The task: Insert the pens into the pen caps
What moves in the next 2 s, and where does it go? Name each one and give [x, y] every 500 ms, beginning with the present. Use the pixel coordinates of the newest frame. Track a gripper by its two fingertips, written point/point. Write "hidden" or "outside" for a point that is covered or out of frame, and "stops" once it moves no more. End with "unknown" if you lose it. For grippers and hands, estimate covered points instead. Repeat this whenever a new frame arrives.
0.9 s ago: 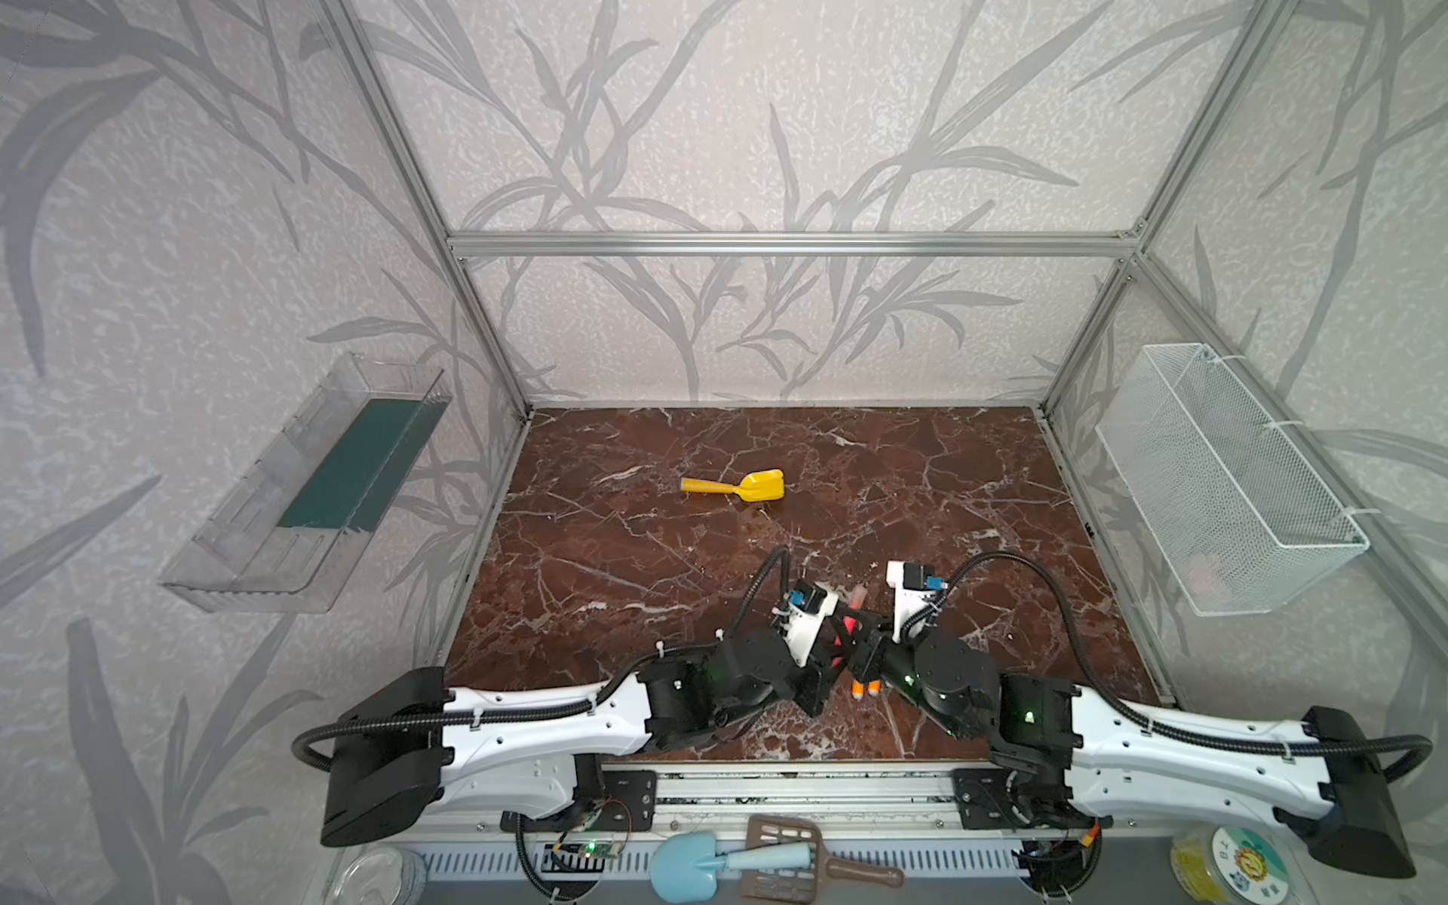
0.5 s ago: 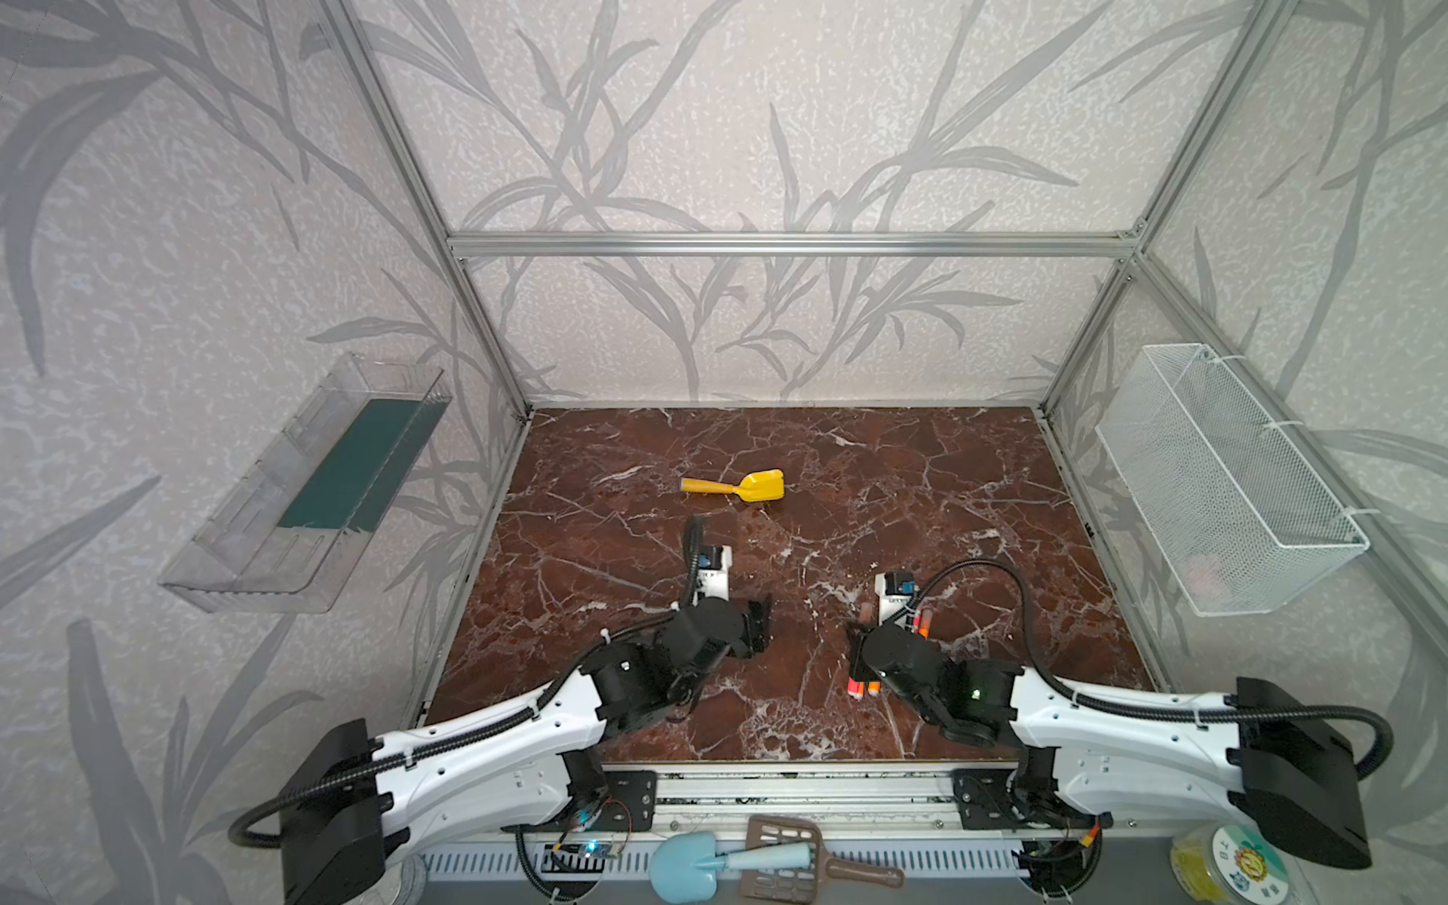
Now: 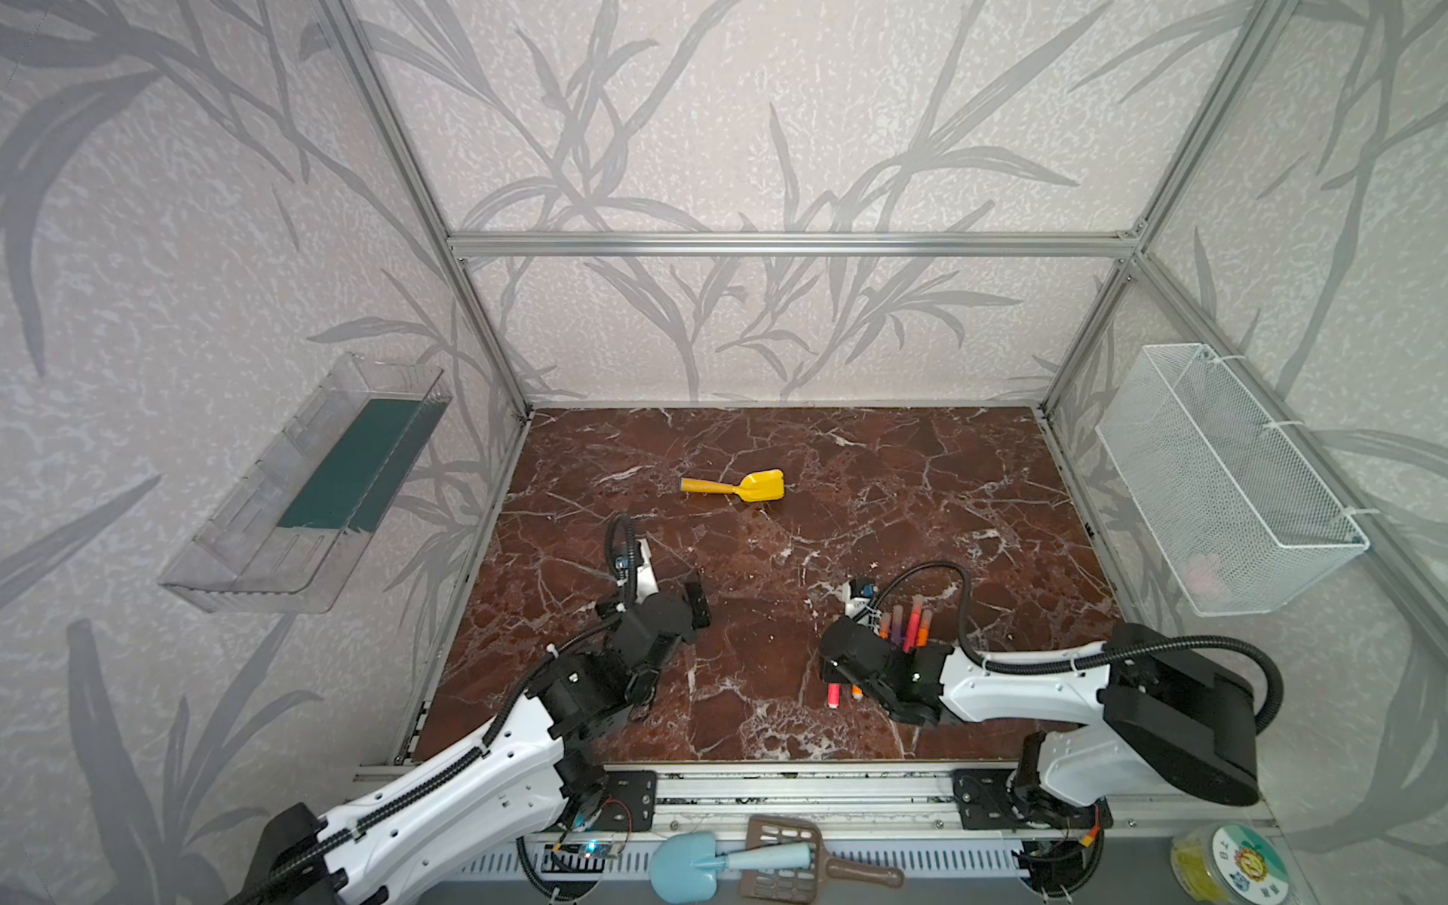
pink pen with cap: [835, 663] [801, 661] [769, 659] [750, 656] [735, 654]
left gripper: [665, 586]/[697, 581] [636, 550]/[670, 545] [592, 550]/[634, 540] [574, 544]/[621, 532] [561, 536]/[613, 525]
right gripper: [826, 661]/[844, 649] [846, 606]/[866, 591] [935, 569]/[974, 558] [944, 553]/[985, 544] [934, 543]/[973, 534]

